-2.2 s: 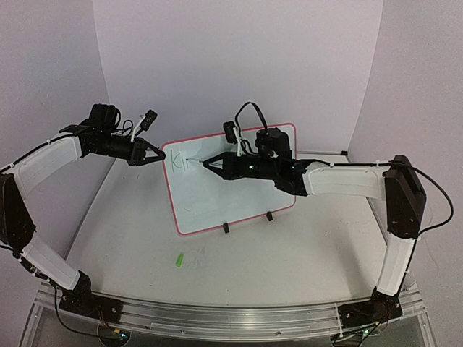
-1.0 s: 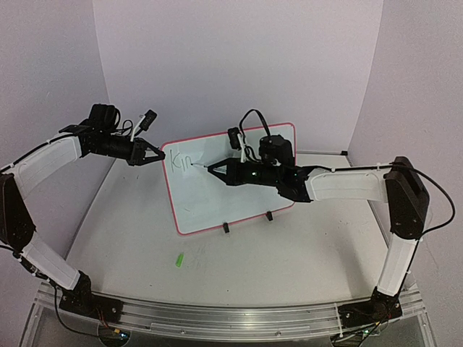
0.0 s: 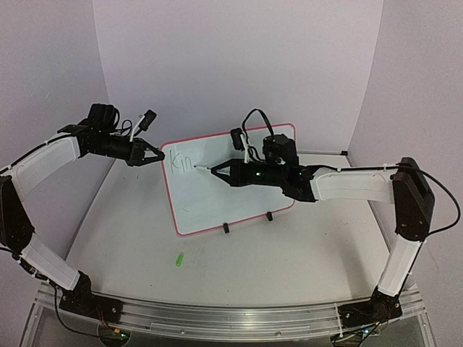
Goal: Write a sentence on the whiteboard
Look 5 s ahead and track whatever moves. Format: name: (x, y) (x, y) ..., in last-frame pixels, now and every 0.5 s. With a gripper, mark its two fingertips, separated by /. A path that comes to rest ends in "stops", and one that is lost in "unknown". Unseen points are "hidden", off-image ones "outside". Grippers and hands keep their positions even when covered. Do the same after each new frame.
white marker pen: (213, 170) (219, 159) (215, 166) (214, 167) (213, 168) (213, 170) (215, 157) (215, 157) (216, 164) (218, 168) (221, 162)
right gripper: (211, 168)/(211, 172) (218, 157)/(218, 161) (214, 164)/(214, 168) (212, 165)/(212, 169) (211, 166)/(211, 170) (212, 168)/(212, 172) (213, 156)/(213, 159) (213, 155)/(213, 159) (214, 162)/(214, 166) (216, 167)/(216, 171) (219, 160)/(219, 164)

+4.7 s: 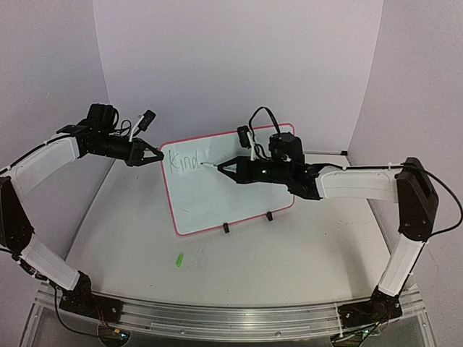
white marker pen: (219, 168) (219, 161) (219, 162) (220, 168) (220, 167) (223, 162) (225, 163) (226, 165) (227, 167) (229, 166) (231, 163)
right gripper: (217, 166)/(217, 170) (218, 159)/(218, 163) (217, 160)/(217, 163) (218, 166)/(218, 170) (218, 165)/(218, 168) (220, 160)/(220, 164) (223, 161)/(223, 165) (224, 164)/(224, 167) (225, 166)/(225, 170) (227, 164)/(227, 168) (229, 161)/(229, 165)

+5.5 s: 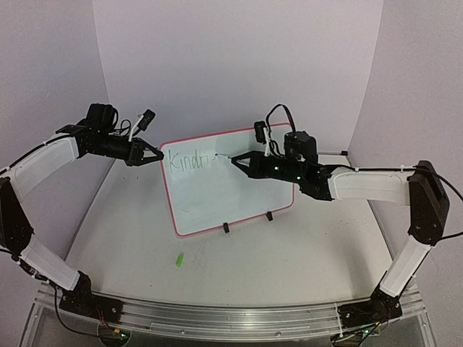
white marker pen: (234, 160) (232, 161) (231, 165) (234, 168) (239, 164) (240, 159) (239, 161) (242, 164) (241, 168) (243, 164) (248, 155)
right gripper: (231, 158)/(231, 162) (230, 159)/(230, 163) (229, 163)/(229, 167) (231, 166)/(231, 170) (237, 162)/(237, 166) (238, 157)/(238, 160) (237, 159)/(237, 162) (239, 162)/(239, 165) (238, 166)/(238, 170) (241, 162)/(241, 166) (246, 153)/(246, 156)

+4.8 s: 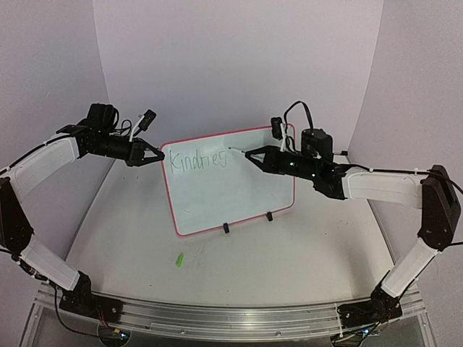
white marker pen: (247, 155) (249, 155) (247, 158) (248, 160) (250, 163) (250, 165) (248, 166) (252, 158) (264, 149) (274, 154) (270, 157)
right gripper: (245, 153)/(245, 156) (247, 153)/(247, 157) (245, 157)/(245, 161) (246, 158)/(246, 162) (248, 161)/(248, 164) (248, 163)/(248, 167) (246, 164)/(246, 167) (249, 156)/(249, 159) (261, 147)/(261, 150) (272, 151)/(272, 155) (268, 155)/(268, 159)

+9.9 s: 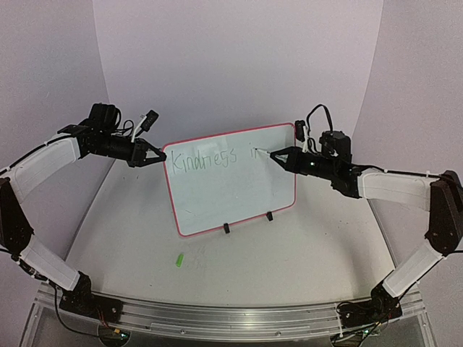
white marker pen: (273, 155) (274, 157) (276, 160) (277, 159) (265, 162) (217, 188) (200, 192) (200, 198) (203, 203) (203, 194) (205, 196)
right gripper: (271, 153)/(270, 157) (272, 155)/(271, 159) (273, 158)/(273, 161) (275, 156)/(275, 160) (263, 160)/(263, 164) (215, 187)/(215, 191) (198, 191)/(198, 195) (198, 196)/(198, 200) (201, 201)/(201, 205) (201, 192)/(201, 196) (202, 194)/(202, 198)

